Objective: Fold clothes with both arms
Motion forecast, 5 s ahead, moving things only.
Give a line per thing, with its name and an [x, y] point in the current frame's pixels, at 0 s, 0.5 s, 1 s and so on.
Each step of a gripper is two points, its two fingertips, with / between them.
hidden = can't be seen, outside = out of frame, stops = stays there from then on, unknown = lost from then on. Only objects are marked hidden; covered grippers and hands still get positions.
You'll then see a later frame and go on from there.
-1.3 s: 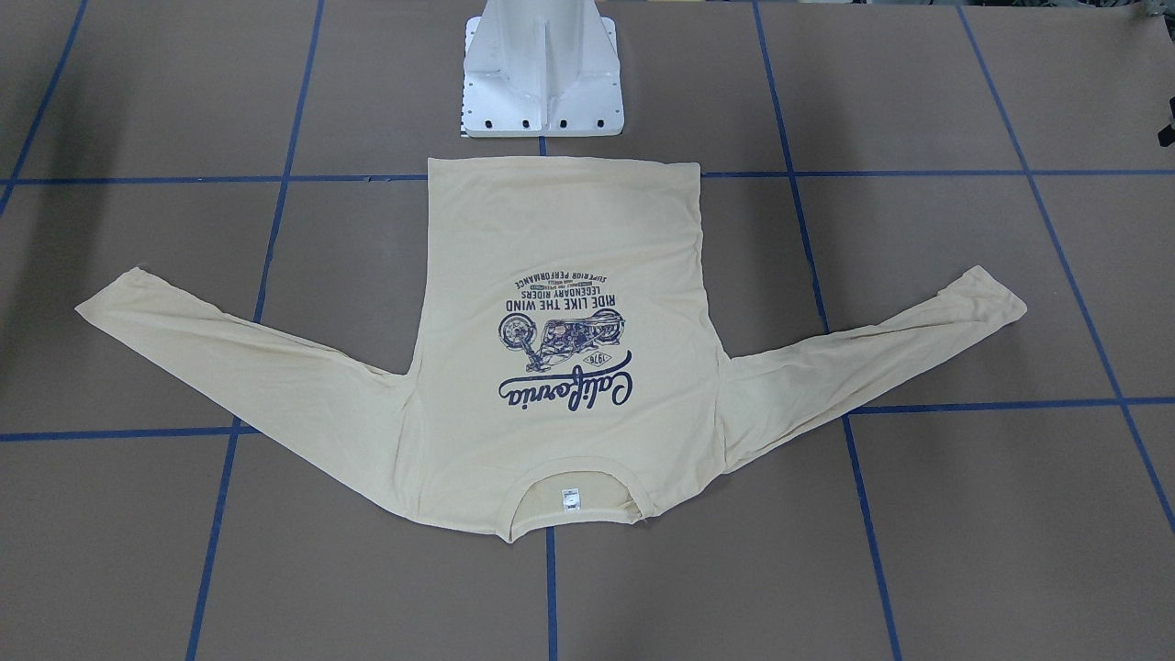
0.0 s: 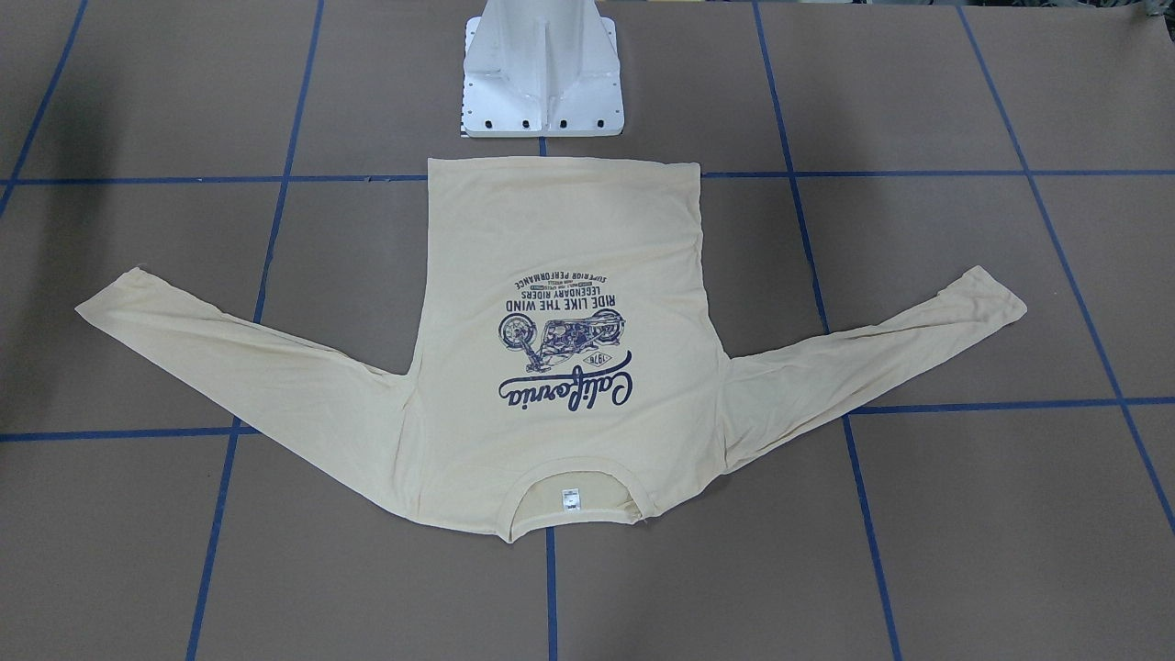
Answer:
robot's right gripper: outside [32, 246]/outside [91, 283]/[34, 288] [89, 312]/[63, 314] [93, 316]/[70, 317] [95, 311]/[73, 312] [90, 306]/[70, 307] [88, 309]/[84, 309] [93, 309]/[82, 310] [99, 311]/[84, 312] [98, 310]/[96, 310]

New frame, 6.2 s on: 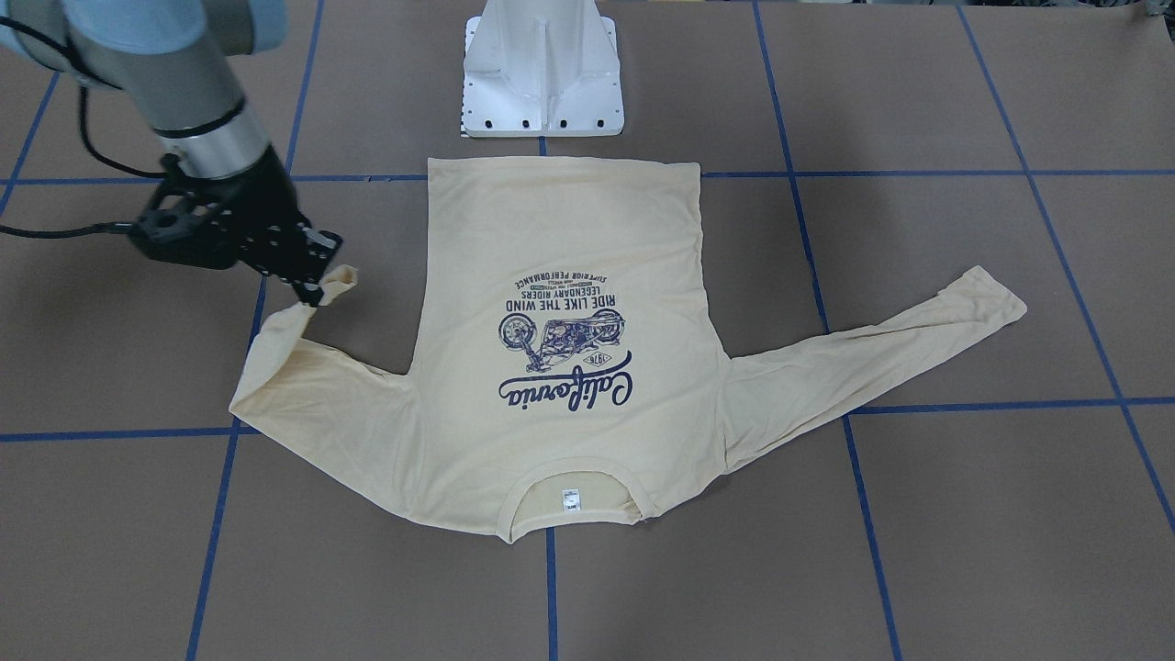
cream long-sleeve shirt: [569, 354] [591, 351] [604, 349] stops
robot's left gripper: outside outside outside outside outside/[1160, 190] [1138, 238]/[1065, 199] [1086, 264]/[1018, 234] [1050, 281]/[988, 253] [1030, 276]/[973, 249] [1011, 273]/[968, 252] [1005, 274]/[968, 256]
robot's right gripper: [397, 310]/[395, 310] [605, 336]/[604, 335] [743, 357]/[726, 351] [807, 363]/[724, 335] [658, 356]/[576, 328] [416, 320]/[334, 308] [193, 297]/[104, 298] [26, 266]/outside outside stops

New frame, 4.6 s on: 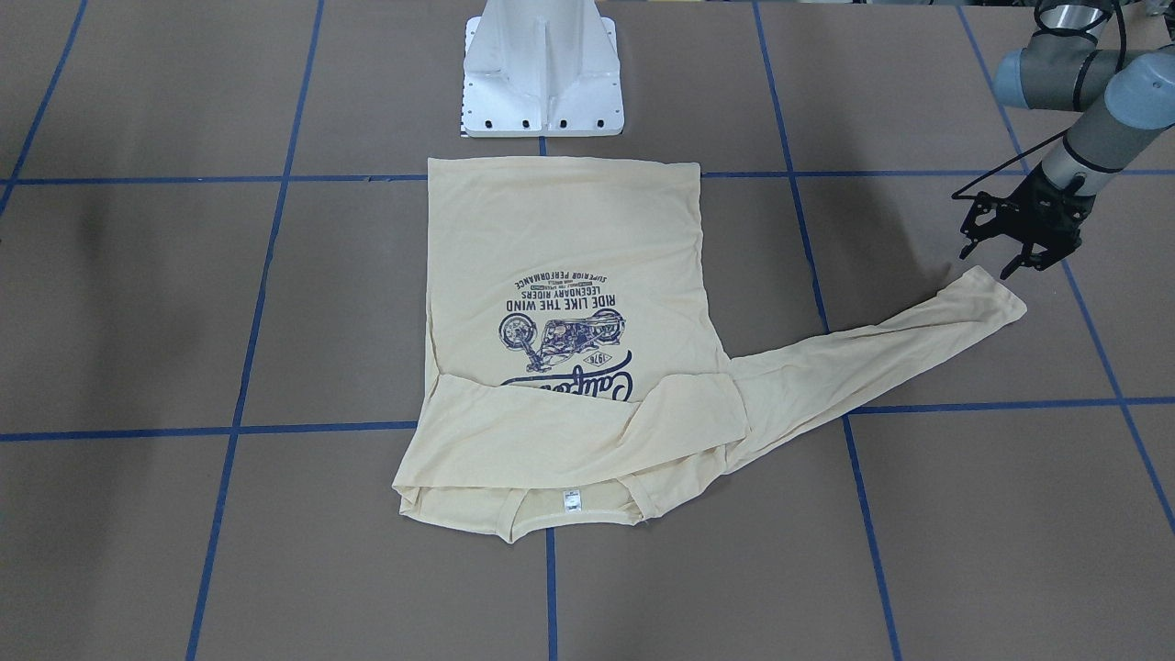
cream long-sleeve shirt: [604, 349] [604, 349] [604, 349] [604, 349] [604, 349] [603, 349] [602, 349] [596, 350] [590, 351] [578, 351] [569, 351]
robot's left gripper: [1007, 273]/[969, 254] [1004, 275]/[969, 257] [1001, 277]/[974, 263] [1002, 279]/[974, 265] [999, 278]/[976, 267] [985, 273]/[985, 273] [956, 262]/[956, 261] [875, 270]/[875, 270] [729, 270]/[729, 270] [504, 302]/[504, 302] [415, 307]/[395, 304]

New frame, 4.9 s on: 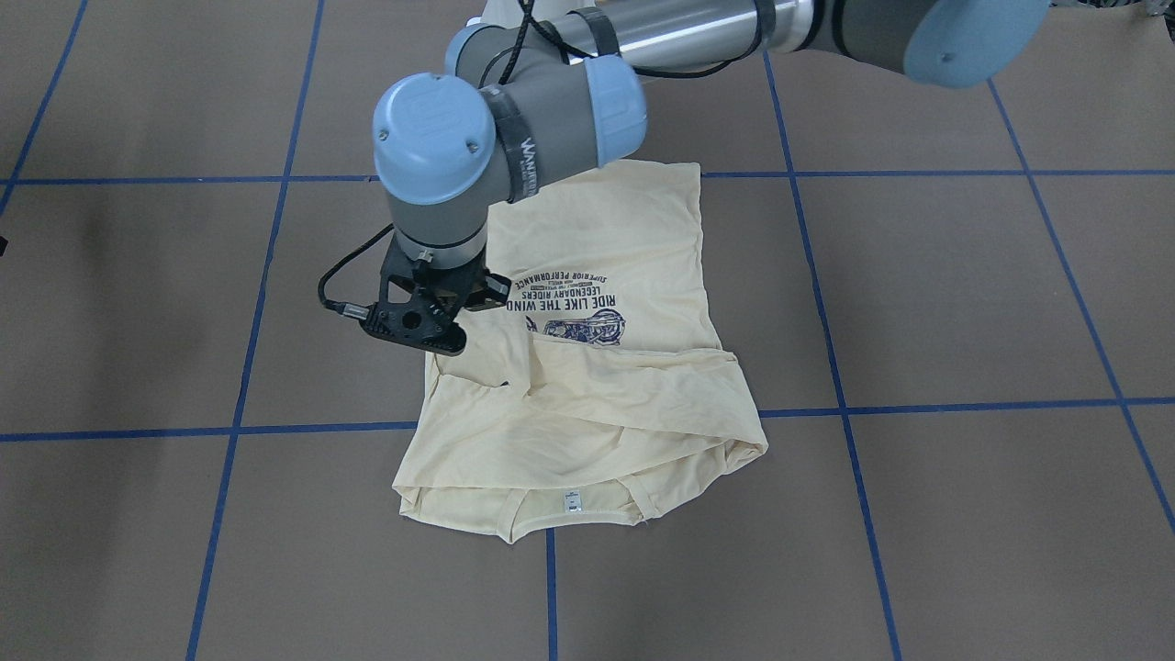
robot's left gripper: [428, 313]/[422, 312] [408, 298]/[350, 290] [485, 283]/[416, 266] [620, 214]/[559, 192] [657, 173]/[600, 158] [688, 171]/[634, 156] [716, 177]/[666, 165] [718, 177]/[672, 167] [708, 172]/[669, 162] [694, 171]/[671, 165] [688, 168]/[679, 166]
robot's right gripper: [0, 251]/outside [3, 255]/outside [91, 263]/[20, 266] [249, 220]/[188, 220] [339, 183]/[283, 180] [380, 172]/[324, 168] [422, 164]/[365, 158] [429, 162]/[372, 156] stops

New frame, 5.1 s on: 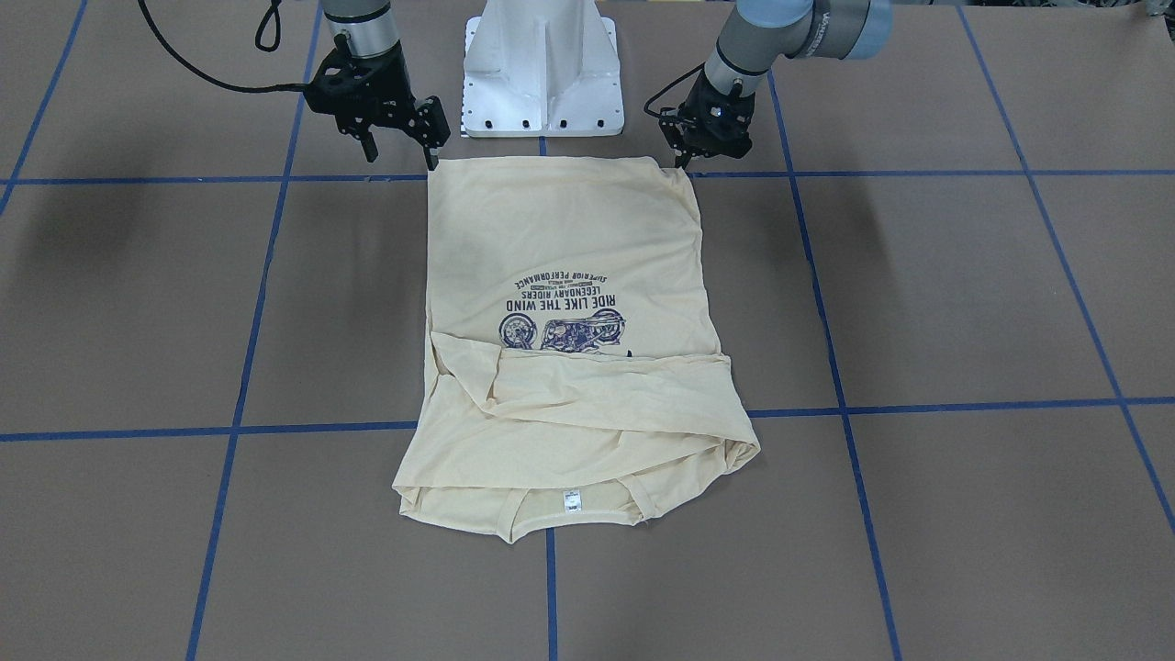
cream long-sleeve shirt: [569, 351] [569, 351] [569, 351] [569, 351] [569, 337] [568, 277] [567, 218] [574, 232] [582, 264] [590, 294] [591, 294]
robot's left gripper: [685, 167]/[680, 166] [682, 166]/[681, 166] [681, 165]/[680, 165] [680, 164]/[680, 163] [679, 163]/[679, 163] [670, 132]/[670, 132] [679, 7]/[678, 7] [685, 20]/[684, 19] [693, 99]/[693, 99] [730, 153]/[729, 153] [734, 250]/[733, 250]
robot's right gripper: [434, 170]/[378, 162] [444, 164]/[397, 156] [434, 166]/[413, 161] [444, 169]/[422, 165] [441, 170]/[429, 168] [433, 152]/[433, 152] [394, 56]/[393, 56] [411, 72]/[410, 71] [426, 170]/[425, 170] [431, 225]/[430, 225] [451, 289]/[450, 288]

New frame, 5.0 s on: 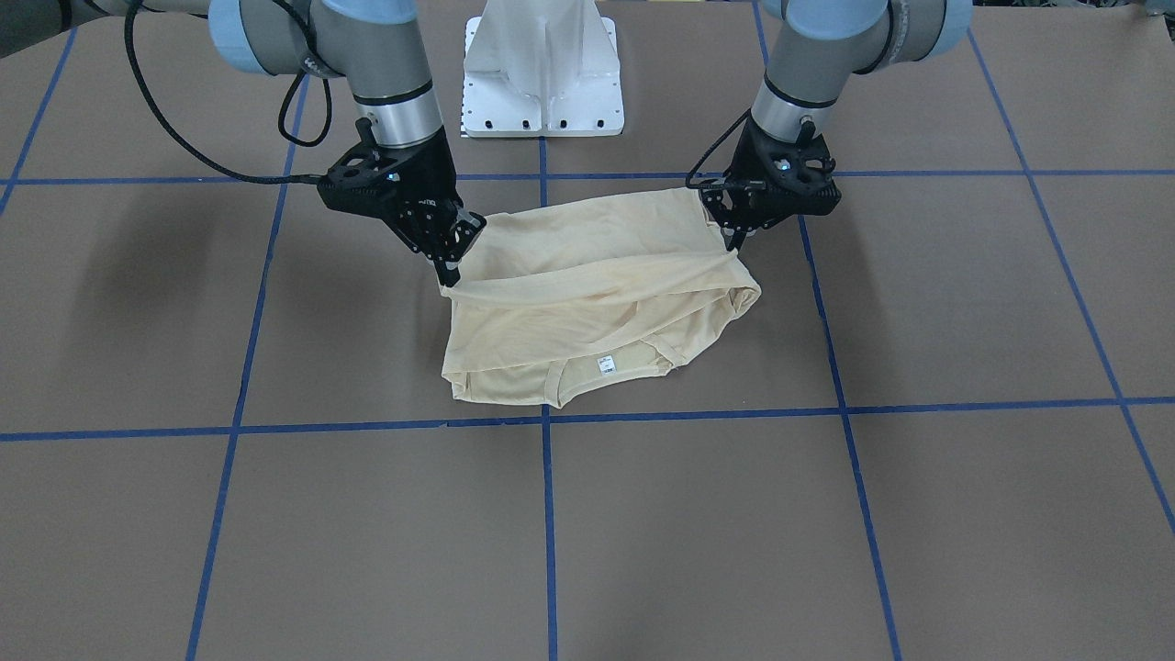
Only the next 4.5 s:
robot's left gripper: [733, 248]/[733, 248] [746, 296]/[745, 296] [757, 307]/[746, 306] [771, 286]/[715, 276] [760, 232]/[702, 214] [726, 197]/[682, 181] [712, 191]/[679, 180] stops
robot's right gripper: [451, 287]/[450, 287] [440, 339]/[439, 339] [426, 359]/[424, 358] [443, 366]/[397, 353] [439, 369]/[379, 351] stops

